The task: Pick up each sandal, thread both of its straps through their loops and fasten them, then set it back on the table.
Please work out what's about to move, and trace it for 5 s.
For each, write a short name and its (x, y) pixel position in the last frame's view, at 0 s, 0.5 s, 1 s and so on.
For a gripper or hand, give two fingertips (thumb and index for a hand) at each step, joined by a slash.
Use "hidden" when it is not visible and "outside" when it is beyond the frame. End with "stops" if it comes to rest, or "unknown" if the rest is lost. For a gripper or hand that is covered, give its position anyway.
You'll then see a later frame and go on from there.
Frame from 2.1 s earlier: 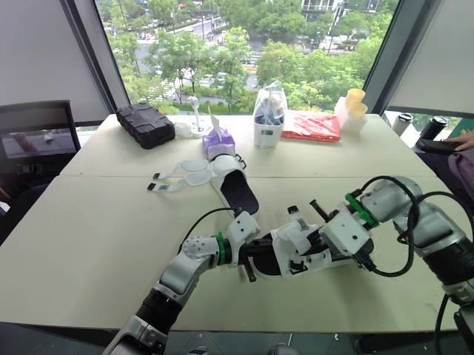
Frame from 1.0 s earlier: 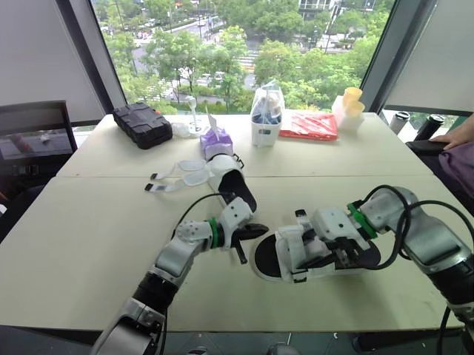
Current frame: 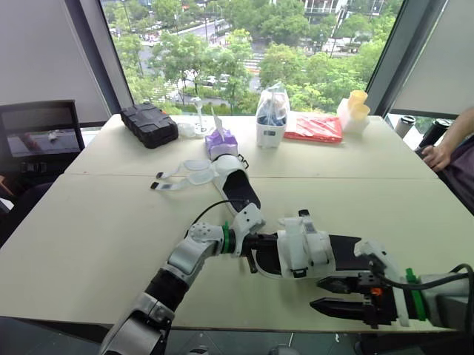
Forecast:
right gripper: (310, 304)/(315, 284) (292, 287)/(301, 274) (287, 289)/(296, 281) (291, 303)/(297, 298) (291, 305)/(295, 301) (285, 287)/(288, 283) (278, 268)/(281, 266) (276, 248)/(281, 245) (280, 223)/(293, 219) (272, 224)/(282, 208) (266, 225)/(272, 211)

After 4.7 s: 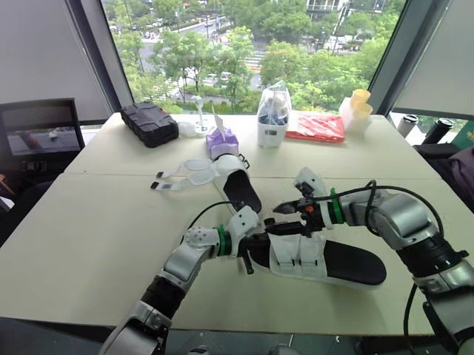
white sandal with black insole: (317, 258) (316, 258) (314, 257) (316, 258) (315, 258) (312, 257) (311, 256) (335, 195) (342, 192) stops
white sandal with black insole: (235, 186) (234, 186) (233, 186) (234, 186) (233, 186) (230, 186) (231, 186) (227, 186) stops
left gripper: (279, 239)/(278, 243) (279, 239)/(278, 243) (278, 239)/(277, 243) (279, 238)/(278, 242) (273, 234)/(271, 238) (257, 232)/(256, 234) (248, 235)/(247, 237) (250, 219)/(248, 222) (249, 219)/(247, 221) (236, 215)/(235, 217) (230, 212)/(230, 214)
right gripper: (265, 230)/(272, 211) (267, 221)/(271, 211) (278, 217)/(282, 213) (284, 224)/(296, 215) (310, 225)/(319, 219) (316, 242)/(323, 240) (290, 245)/(298, 246) (321, 174)/(324, 178) (331, 166)/(335, 171) (322, 177)/(334, 183) (315, 189)/(336, 195)

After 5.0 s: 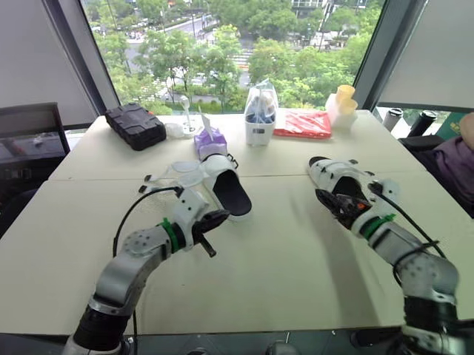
white sandal with black insole: (341, 191) (340, 190) (345, 192) (345, 192) (346, 192) (348, 192) (352, 193) (352, 193) (350, 192) (355, 195) (353, 194)
white sandal with black insole: (225, 186) (224, 186) (228, 186) (228, 186) (228, 186) (229, 194) (233, 212) (238, 226) (244, 237) (247, 246) (247, 246)
left gripper: (230, 212)/(230, 214) (243, 220)/(230, 203) (195, 194)/(174, 169) (210, 180)/(192, 164) (225, 167)/(209, 159) (237, 168)/(225, 166) (243, 190)/(237, 193) (251, 209)/(248, 214) (261, 226)/(258, 230) (272, 230)/(262, 236) (238, 206)/(226, 233)
right gripper: (315, 189)/(336, 195) (301, 214)/(323, 204) (250, 220)/(267, 193) (256, 211)/(277, 188) (262, 202)/(286, 182) (272, 197)/(297, 179) (287, 196)/(311, 180) (299, 208)/(321, 191) (308, 229)/(329, 209) (307, 226)/(330, 208) (304, 224)/(324, 206)

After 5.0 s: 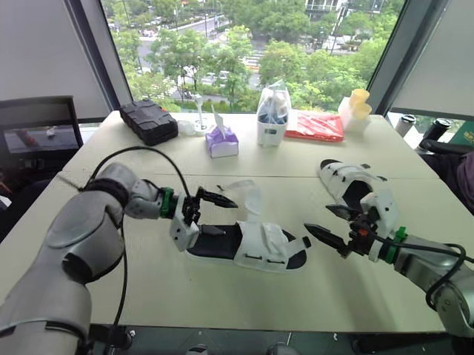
white sandal with black insole: (353, 194) (348, 193) (344, 192) (344, 192) (344, 192) (344, 192) (343, 190) (339, 189) (337, 189) (341, 191) (343, 192)
white sandal with black insole: (247, 246) (243, 245) (240, 244) (239, 244) (239, 245) (239, 244) (238, 244) (235, 243) (234, 242) (237, 243) (239, 243)
left gripper: (238, 206)/(226, 233) (221, 187)/(205, 189) (211, 174)/(192, 162) (211, 175)/(190, 164) (205, 180)/(184, 169) (177, 154)/(152, 150) (179, 120)/(154, 119) (200, 146)/(175, 141) (207, 192)/(184, 181) (204, 221)/(186, 205) (223, 211)/(210, 197)
right gripper: (304, 224)/(324, 206) (286, 244)/(303, 217) (279, 244)/(295, 212) (288, 199)/(309, 175) (295, 187)/(316, 167) (295, 218)/(308, 196) (284, 212)/(299, 193) (285, 208)/(303, 192) (288, 217)/(303, 202) (285, 236)/(291, 225) (279, 248)/(280, 244)
human hand on the right: outside outside outside outside (471, 150)/(467, 156) (472, 153)/(468, 158) (473, 148)/(469, 155) (467, 143)/(465, 151) (464, 141)/(461, 149) outside outside

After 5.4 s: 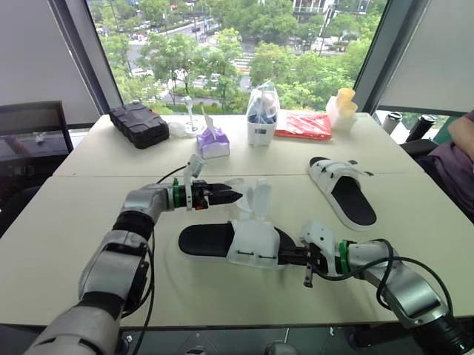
white sandal with black insole: (237, 243) (237, 243) (237, 243) (238, 243) (238, 243) (238, 242) (237, 241) (236, 239) (235, 237) (229, 234) (224, 230)
left gripper: (243, 195)/(233, 187) (251, 179)/(246, 177) (244, 174)/(242, 173) (248, 178)/(246, 177) (256, 182)/(253, 180) (247, 184)/(245, 180) (246, 182)/(244, 179) (245, 181)/(243, 178) (244, 183)/(241, 181) (239, 197)/(237, 197) (235, 212)/(233, 214)
right gripper: (268, 255)/(270, 251) (266, 252)/(268, 248) (266, 250)/(268, 247) (267, 250)/(268, 246) (267, 248)/(268, 244) (268, 245)/(269, 242) (268, 244)/(269, 240) (267, 242)/(268, 239) (267, 241)/(269, 237) (269, 240)/(271, 237) (272, 240)/(273, 237)

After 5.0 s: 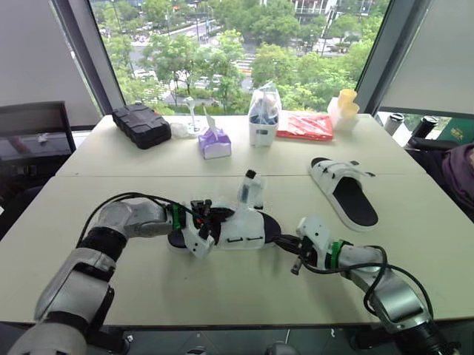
white sandal with black insole: (343, 192) (342, 192) (343, 192) (343, 192) (342, 191) (339, 190) (335, 189) (332, 188) stops
white sandal with black insole: (224, 230) (219, 230) (212, 231) (212, 231) (211, 231) (209, 232) (207, 232) (204, 233) stops
left gripper: (235, 212)/(233, 214) (228, 205)/(226, 210) (224, 207)/(221, 213) (224, 197)/(214, 212) (208, 192)/(201, 214) (208, 192)/(202, 205) (222, 192)/(212, 183) (230, 195)/(223, 180) (232, 205)/(231, 200) (235, 193)/(233, 189) (236, 143)/(233, 139)
right gripper: (272, 240)/(273, 237) (262, 229)/(264, 226) (258, 226)/(259, 223) (256, 224)/(258, 221) (253, 221)/(255, 218) (251, 219)/(253, 216) (250, 218)/(252, 215) stops
human hand on the right: (473, 155)/(470, 161) outside outside outside (472, 153)/(468, 159) (469, 150)/(465, 157) (464, 146)/(460, 154) (460, 143)/(456, 150) stops

